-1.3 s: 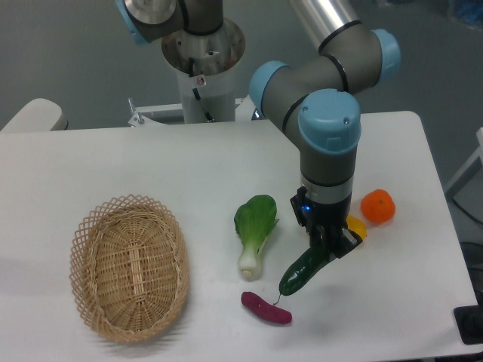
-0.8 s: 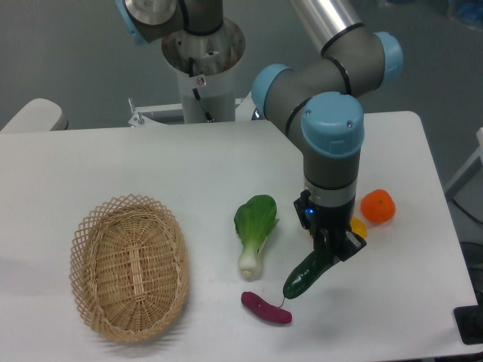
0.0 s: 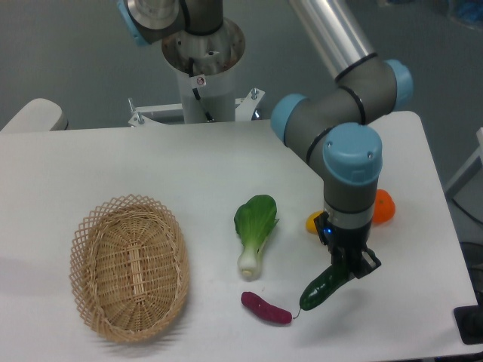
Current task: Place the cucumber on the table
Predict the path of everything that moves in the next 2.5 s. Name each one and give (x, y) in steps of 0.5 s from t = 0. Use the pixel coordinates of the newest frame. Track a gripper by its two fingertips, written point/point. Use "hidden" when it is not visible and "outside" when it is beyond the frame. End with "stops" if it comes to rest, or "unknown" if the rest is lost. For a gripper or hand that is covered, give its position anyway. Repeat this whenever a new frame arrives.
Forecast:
gripper: (349, 272)/(342, 265) (353, 274)/(348, 267) (348, 272)/(343, 265) (359, 285)/(336, 251) (364, 290)/(332, 258) (326, 284)/(291, 254)

